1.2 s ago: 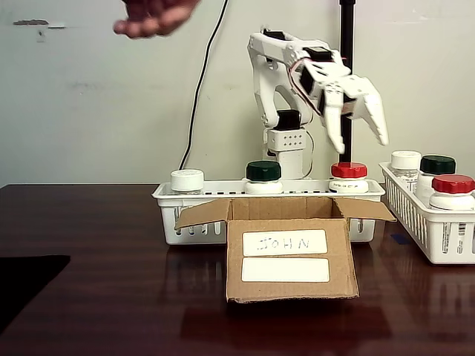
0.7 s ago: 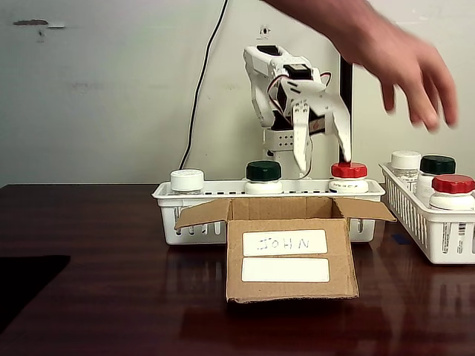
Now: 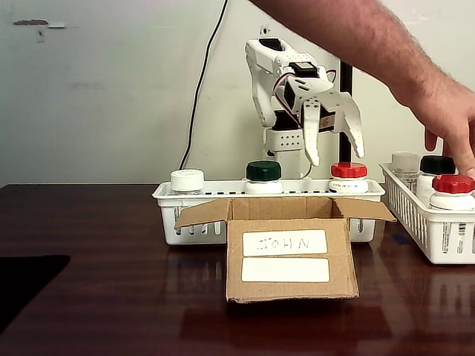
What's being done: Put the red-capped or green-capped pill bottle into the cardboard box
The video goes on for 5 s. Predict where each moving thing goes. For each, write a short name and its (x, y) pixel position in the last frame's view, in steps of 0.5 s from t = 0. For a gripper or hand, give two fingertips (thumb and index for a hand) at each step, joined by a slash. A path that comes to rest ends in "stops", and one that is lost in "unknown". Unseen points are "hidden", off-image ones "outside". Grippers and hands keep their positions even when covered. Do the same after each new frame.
red-capped pill bottle: (348, 200) (348, 200) (348, 200) (347, 196) (347, 177) (347, 157) (337, 154) (321, 161) (309, 174) (314, 208) (312, 222)
green-capped pill bottle: (434, 197) (433, 190) (428, 147) (368, 71) (328, 137) (288, 202) (272, 228) stops
white robot gripper: (315, 165)/(361, 157) (331, 173)/(375, 165) (331, 182)/(376, 174) (329, 187)/(373, 179) (332, 167)/(374, 160) (336, 147)/(375, 141) (325, 143)/(365, 137) (304, 150)/(348, 145) (288, 157)/(335, 153) (292, 165)/(338, 162) (295, 162)/(331, 160)
human hand: (472, 179)/(474, 169) (456, 173)/(471, 164) (438, 133)/(453, 117) (371, 44)/(393, 22) outside outside outside outside outside outside outside

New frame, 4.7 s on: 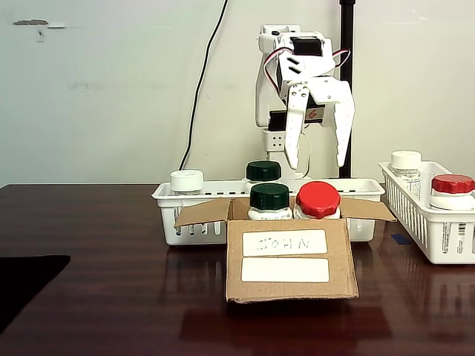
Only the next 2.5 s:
red-capped pill bottle: (315, 222) (310, 221) (305, 221) (229, 213) (136, 203) (43, 193)
green-capped pill bottle: (270, 229) (270, 229) (270, 229) (193, 221) (97, 212) (1, 202)
open cardboard box: (288, 247) (288, 247) (288, 247) (212, 243) (117, 237) (22, 231)
white robot gripper: (294, 168)/(340, 166) (295, 158)/(324, 157) (297, 147)/(309, 147) (295, 158)/(306, 157) (293, 173)/(305, 172) (290, 188)/(305, 187)

